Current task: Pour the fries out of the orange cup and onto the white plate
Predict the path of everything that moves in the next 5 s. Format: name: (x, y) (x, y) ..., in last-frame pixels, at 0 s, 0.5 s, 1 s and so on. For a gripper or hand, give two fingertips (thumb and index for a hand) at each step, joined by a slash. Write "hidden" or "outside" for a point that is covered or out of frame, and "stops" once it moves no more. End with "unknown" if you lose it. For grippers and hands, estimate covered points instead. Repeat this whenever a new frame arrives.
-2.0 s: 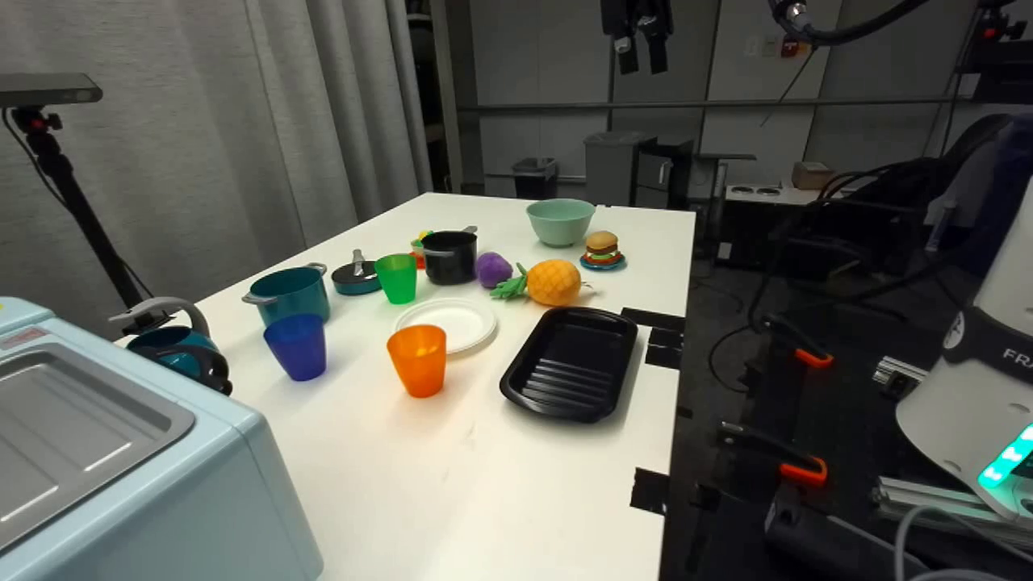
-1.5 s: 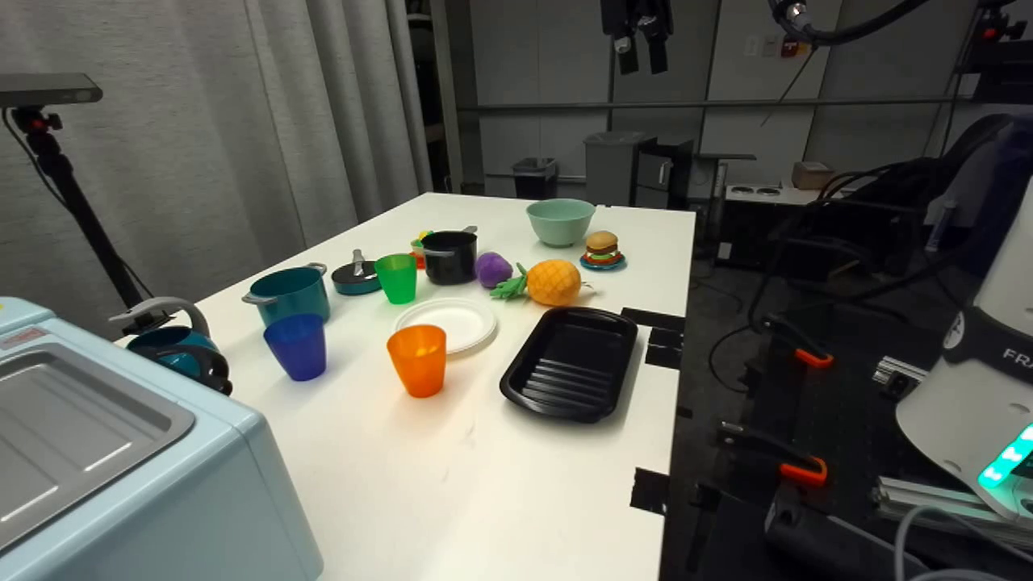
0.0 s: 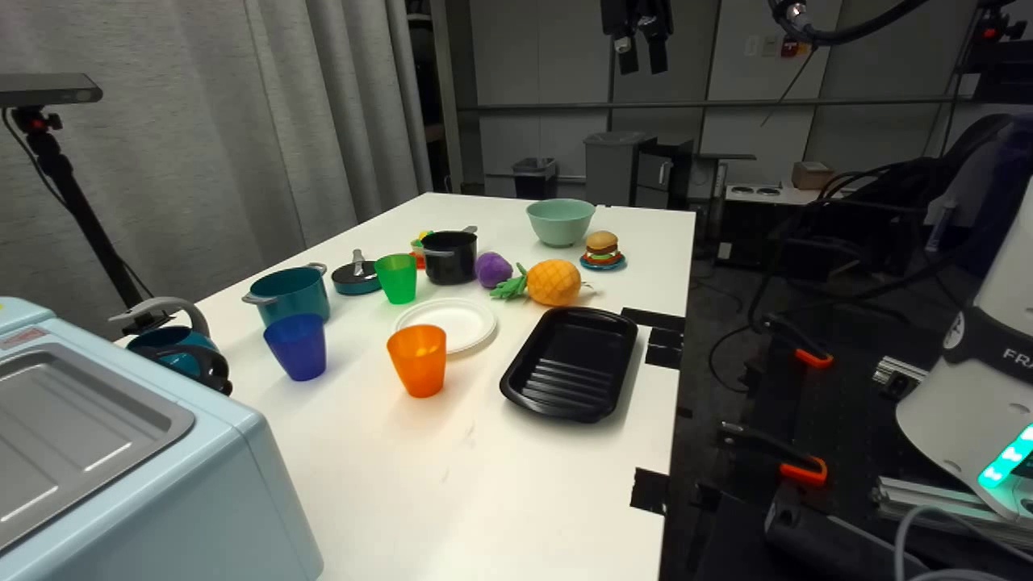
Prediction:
gripper: (660, 71)/(632, 73) (660, 71)/(632, 73) (643, 80)/(618, 85) (601, 77)/(584, 80) (579, 76)/(575, 75) (579, 77)/(576, 76) (498, 122)/(492, 129) (382, 209)/(364, 229) (379, 229)/(357, 251) (390, 232)/(371, 255) (407, 268)/(392, 297)

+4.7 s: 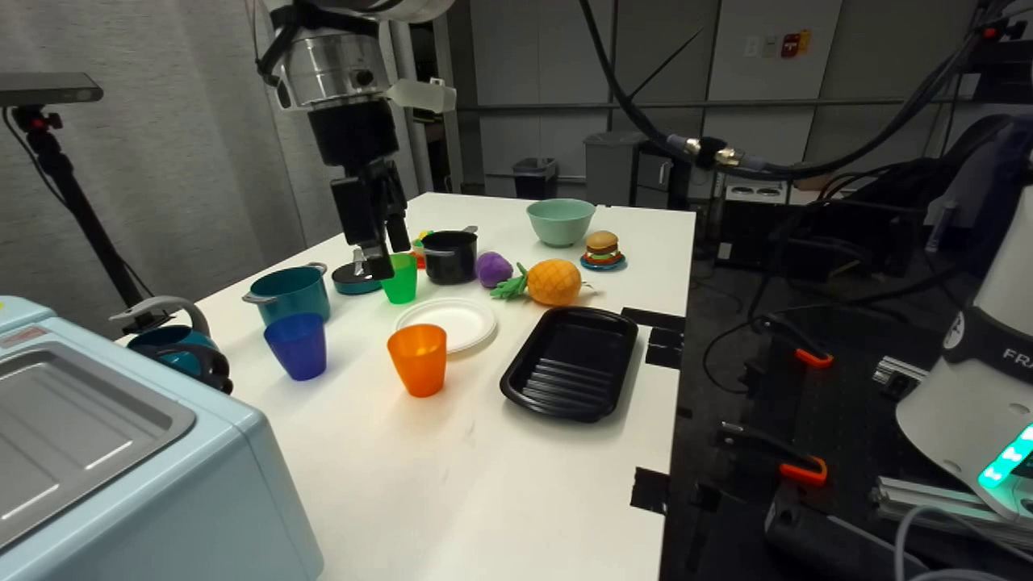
orange cup: (418, 358) (418, 358) (418, 358) (418, 358) (418, 358) (421, 363) (424, 362) (433, 336) (455, 287) (445, 262) (414, 264)
human hand: outside outside outside outside outside outside outside outside (1023, 110)/(1012, 119) (982, 126)/(965, 138) (1015, 127)/(1002, 138)
gripper: (402, 248)/(386, 274) (408, 284)/(393, 316) (415, 321)/(401, 355) (418, 342)/(404, 378) (420, 359)/(409, 388) (418, 370)/(416, 377) (418, 358)/(417, 360) (427, 332)/(426, 333) (450, 278)/(449, 278) (440, 253)/(438, 254) (408, 251)/(407, 252)

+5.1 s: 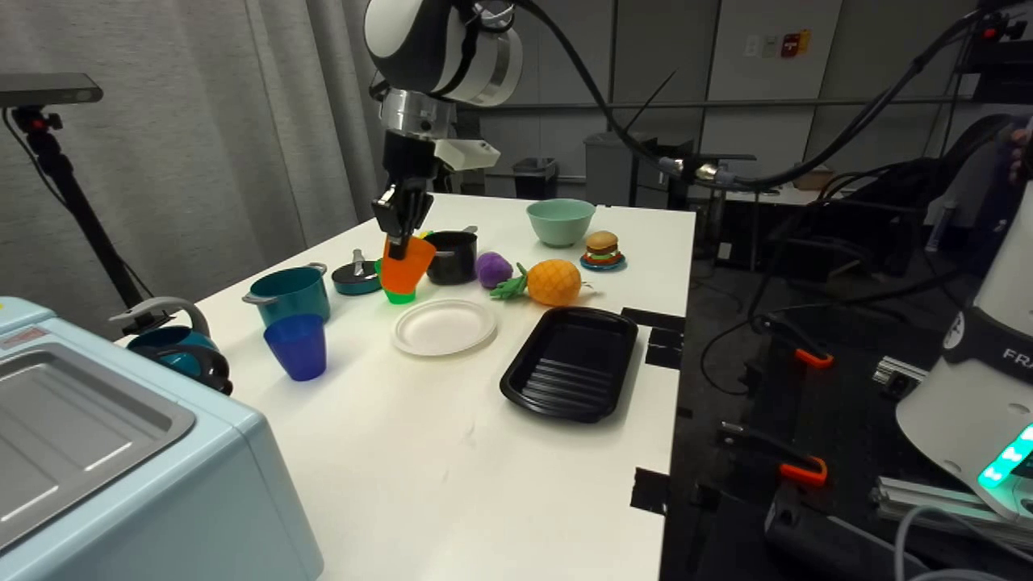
orange cup: (405, 265) (392, 286) (404, 282) (416, 261) (419, 247) (421, 246) (422, 247) (420, 253) (414, 267) (408, 281) (372, 270)
human hand: (1025, 127)/(1014, 137) outside outside outside outside outside outside outside outside (1009, 142)/(993, 158) (1005, 147)/(989, 163)
gripper: (399, 256)/(397, 257) (378, 284)/(376, 285) (394, 289)/(393, 290) (409, 256)/(407, 258) (405, 247)/(404, 248) (421, 250)/(420, 252) (428, 249)/(427, 251) (409, 261)/(408, 263) (400, 260)/(398, 261) (408, 273)/(406, 274) (360, 253)/(358, 253)

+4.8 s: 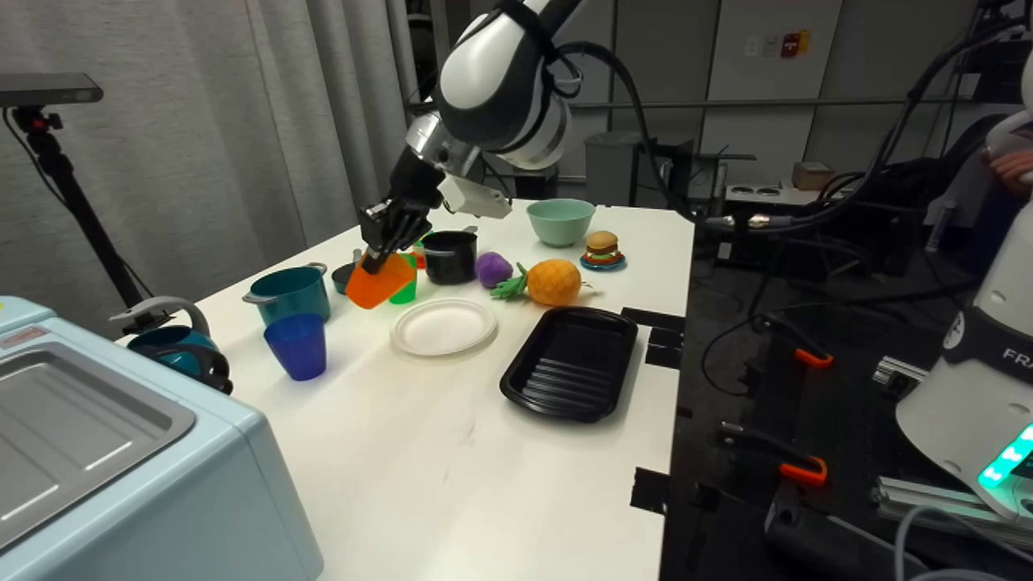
orange cup: (379, 279) (361, 257) (357, 255) (354, 252) (355, 253) (372, 250) (418, 239) (385, 239) (380, 232) (386, 233) (391, 236)
yellow toy fries: hidden hidden hidden hidden hidden hidden hidden hidden hidden (423, 260) (459, 321)
single yellow toy fry: hidden hidden hidden hidden hidden hidden hidden hidden hidden (427, 258) (479, 320)
human hand: (1004, 140)/(988, 155) (1007, 157)/(991, 175) (1004, 160)/(988, 181) (1018, 160)/(1003, 178) outside outside outside outside outside outside outside
gripper: (371, 270)/(369, 270) (360, 237)/(358, 236) (358, 234)/(356, 233) (353, 229)/(351, 227) (356, 231)/(354, 229) (358, 231)/(356, 229) (419, 219)/(417, 217) (387, 219)/(385, 217) (379, 213)/(377, 211) (392, 213)/(390, 211) (397, 218)/(396, 216)

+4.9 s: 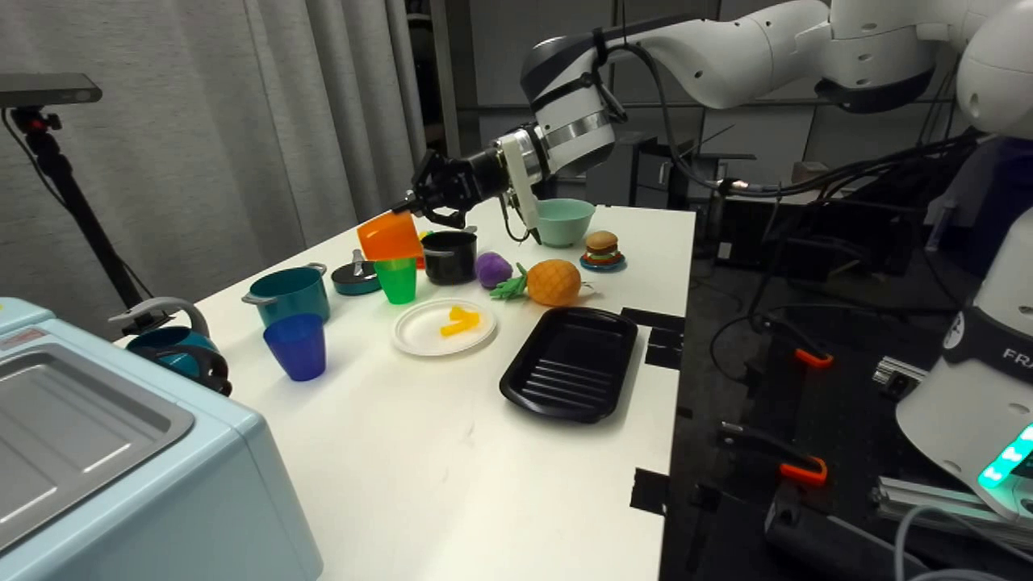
orange cup: (391, 237) (391, 234) (377, 218) (360, 210) (313, 218) (301, 221) (303, 235) (306, 249) (332, 250) (364, 247) (394, 245)
single yellow toy fry: (467, 318) (515, 325) (526, 332) stops
gripper: (397, 217)/(395, 215) (399, 216)/(398, 214) (390, 198)/(389, 195) (369, 193)/(368, 191) (323, 200)/(322, 197) (307, 202)/(306, 200) (310, 223)/(309, 220) (310, 231)/(309, 229) (347, 241)/(346, 239) (392, 243)/(390, 241) (393, 225)/(392, 223)

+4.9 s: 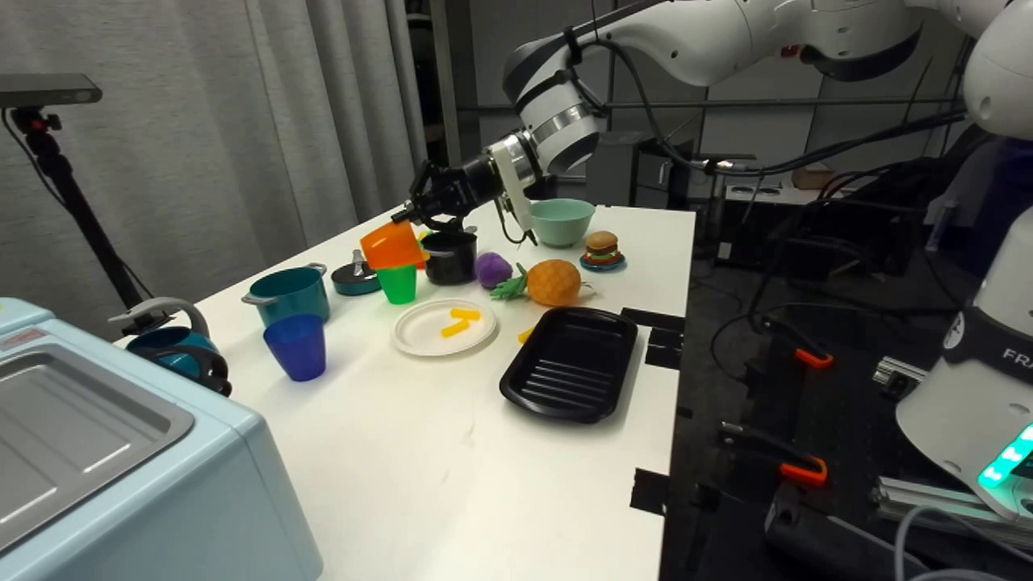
orange cup: (392, 245) (405, 241) (417, 237) (420, 232) (400, 225) (386, 221) (391, 214) (393, 210) (388, 197) (383, 189) (375, 189)
yellow toy fries: (460, 321) (460, 321) (460, 321) (460, 321) (460, 321) (460, 321) (460, 321) (460, 321) (451, 297) (456, 306) (462, 320)
gripper: (397, 227)/(395, 224) (389, 219)/(388, 217) (428, 219)/(427, 216) (430, 216)/(430, 213) (414, 211)/(414, 208) (392, 204)/(392, 201) (402, 200)/(402, 197) (404, 196)/(404, 193) (403, 184)/(403, 182) (401, 173)/(401, 171) (390, 176)/(390, 174)

